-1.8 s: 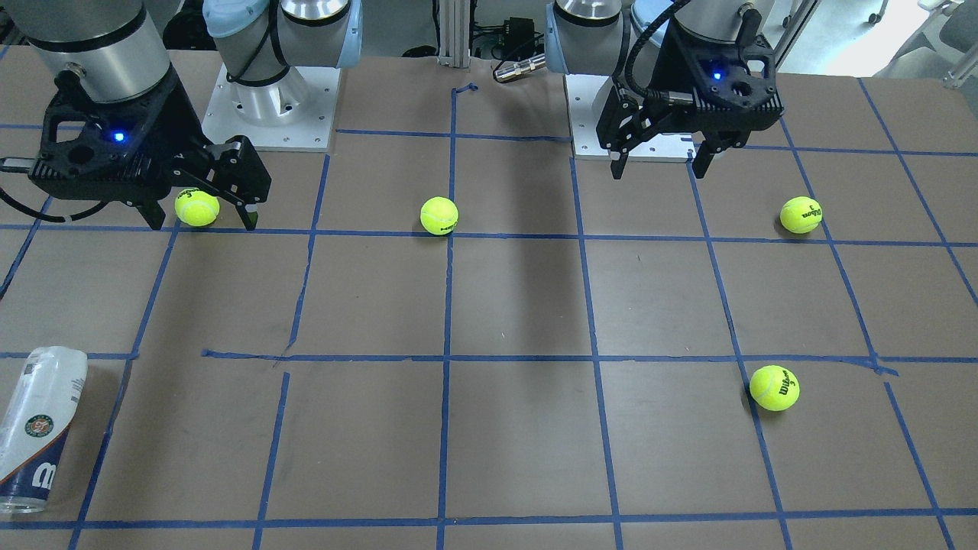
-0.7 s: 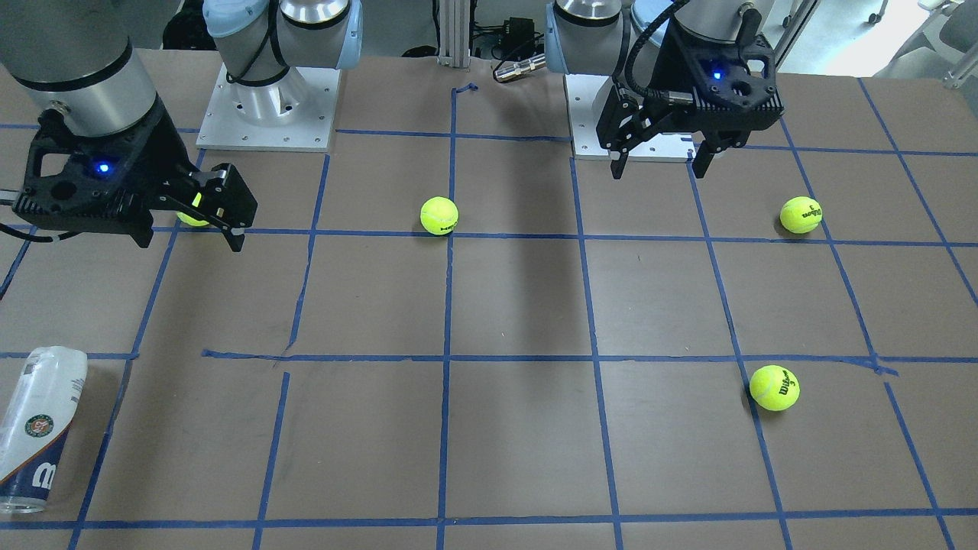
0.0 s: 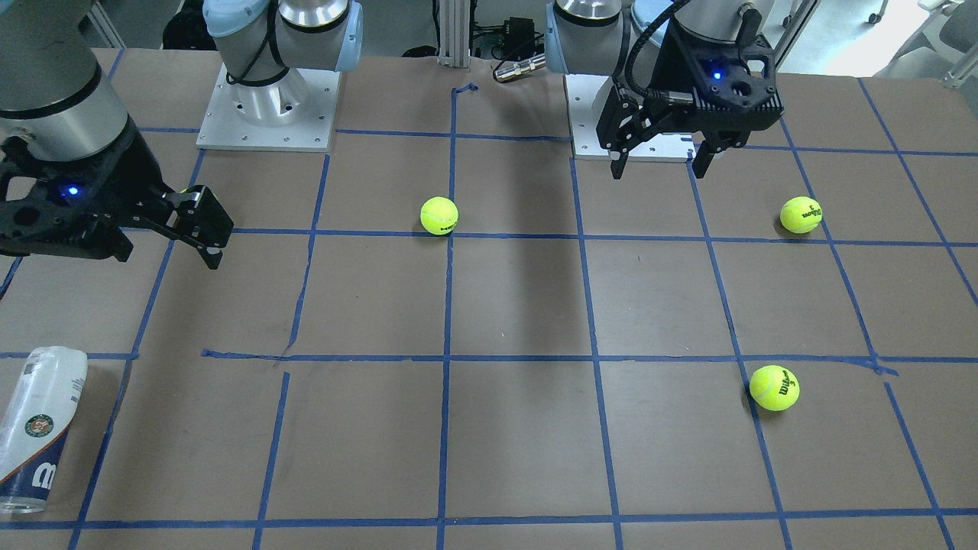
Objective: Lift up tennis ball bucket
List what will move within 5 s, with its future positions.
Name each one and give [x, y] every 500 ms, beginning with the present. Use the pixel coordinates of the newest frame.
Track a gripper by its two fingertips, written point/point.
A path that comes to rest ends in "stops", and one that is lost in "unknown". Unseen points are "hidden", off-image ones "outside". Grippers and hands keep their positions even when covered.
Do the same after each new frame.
robot's right gripper: [212, 263]/[130, 255] [114, 325]/[35, 305] [89, 392]/[26, 358] [74, 420]/[15, 386] [58, 400]/outside [56, 402]/outside [29, 450]/outside [36, 475]/outside [54, 477]/outside [51, 490]/outside [56, 489]/outside

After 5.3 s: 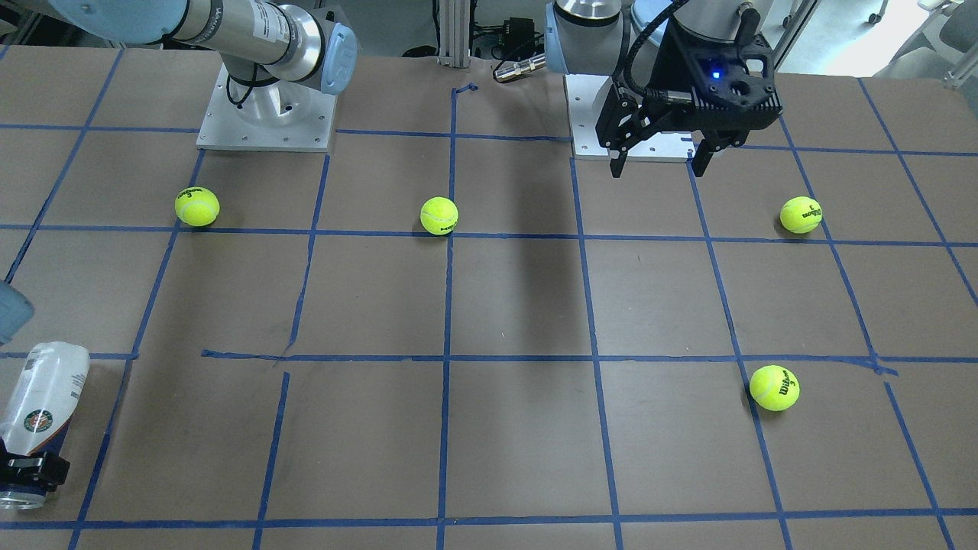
clear tennis ball can with white and blue label: [40, 425] [94, 429] [148, 432] [204, 438] [271, 448] [386, 435] [445, 431] [460, 428] [467, 425] stops
robot's left gripper: [691, 175]/[617, 175] [690, 174]/[616, 175] [690, 174]/[616, 175] [690, 175]/[616, 175] [690, 174]/[616, 175] [690, 175]/[616, 175] [690, 174]/[616, 175] [690, 175]/[616, 175] [689, 173]/[616, 174] [686, 177]/[614, 178] [664, 209]/[595, 209]
robot's right gripper: [54, 485]/[1, 487] [57, 490]/[3, 496] [129, 489]/[71, 503] [254, 474]/[205, 508] [339, 454]/[308, 499] [448, 419]/[444, 463] [509, 403]/[518, 442] [520, 385]/[529, 435] [509, 378]/[511, 437] [459, 365]/[449, 429] [337, 302]/[298, 372]

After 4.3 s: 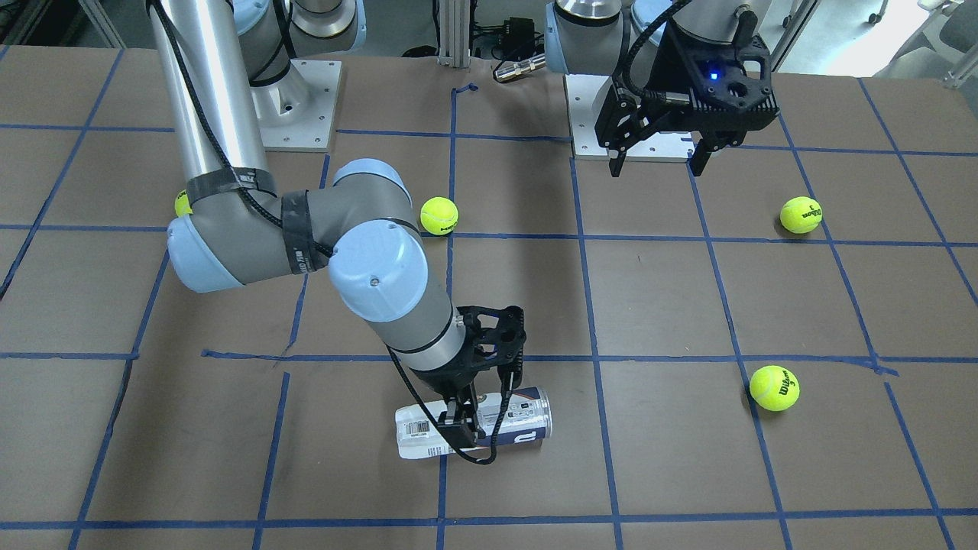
robot's left gripper: [689, 174]/[615, 175] [672, 195]/[602, 194] [656, 267]/[589, 267] [616, 348]/[557, 348] [586, 390]/[537, 391] [554, 393]/[514, 395] [539, 398]/[504, 397] [540, 406]/[507, 405] [537, 411]/[507, 410] [534, 412]/[507, 411] [526, 411]/[511, 411]
robot's right gripper: [483, 368]/[479, 430] [380, 324]/[351, 393] [269, 275]/[213, 343] [242, 246]/[172, 310] [229, 245]/[151, 304] [228, 252]/[147, 307] [228, 259]/[147, 314] [216, 262]/[129, 307] [202, 266]/[111, 282] [253, 250]/[163, 255] [254, 244]/[165, 247]

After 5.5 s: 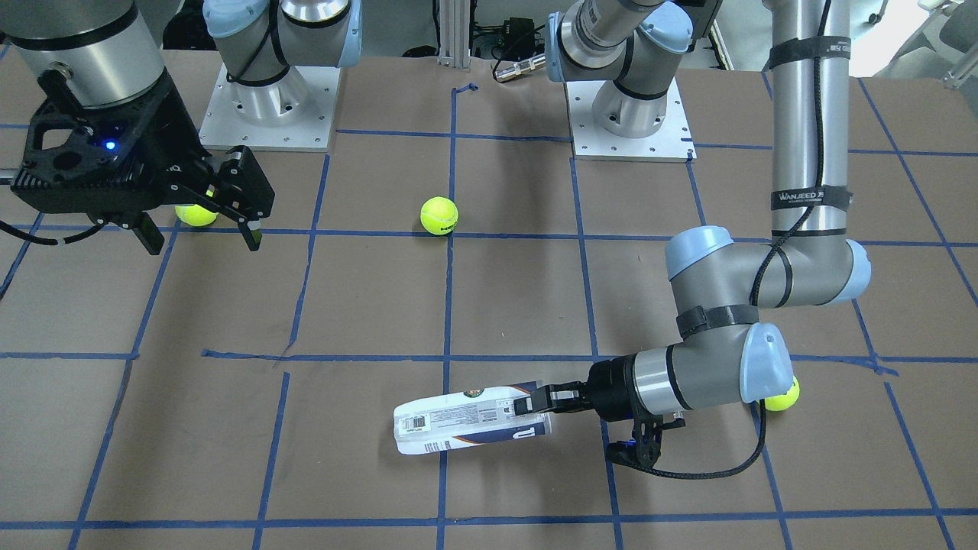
clear tennis ball can with white and blue label: [472, 419] [490, 415] [508, 412] [526, 408] [534, 406] [541, 403] stops
robot's left gripper: [515, 406]/[513, 406] [491, 390]/[491, 390] [487, 371]/[487, 371] [516, 378]/[516, 378] [528, 382]/[528, 382] [526, 384]/[526, 384] [524, 384]/[524, 384] [525, 380]/[525, 380] [527, 381]/[525, 381] [555, 367]/[497, 369] [586, 300]/[503, 297]
robot's right gripper: [254, 244]/[164, 248] [258, 243]/[168, 248] [257, 244]/[167, 249] [255, 246]/[165, 251] [249, 243]/[158, 246] [246, 238]/[154, 240] [235, 239]/[141, 239] stops

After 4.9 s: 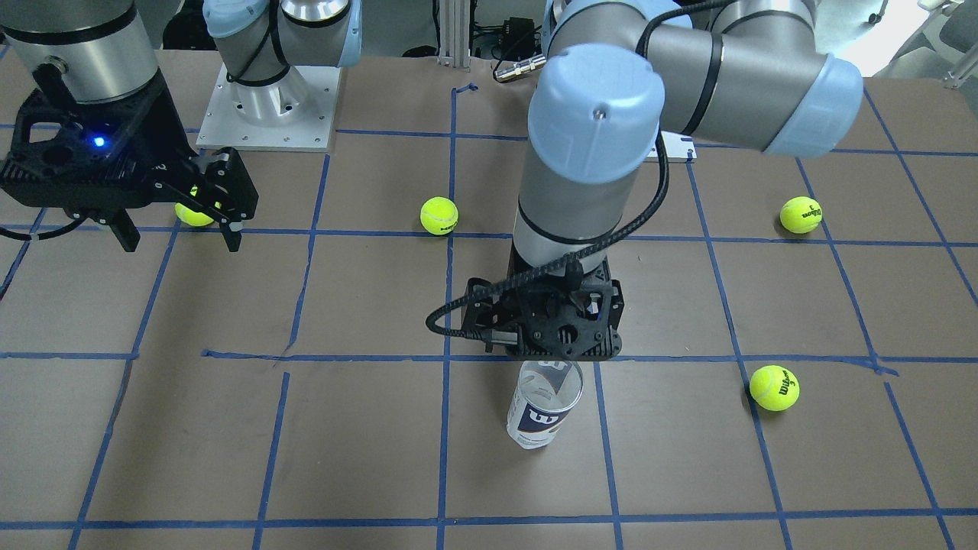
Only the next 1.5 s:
robot's left gripper: [579, 320]/[497, 318] [606, 224]/[526, 219] [665, 200]/[585, 194] [691, 187]/[612, 182]

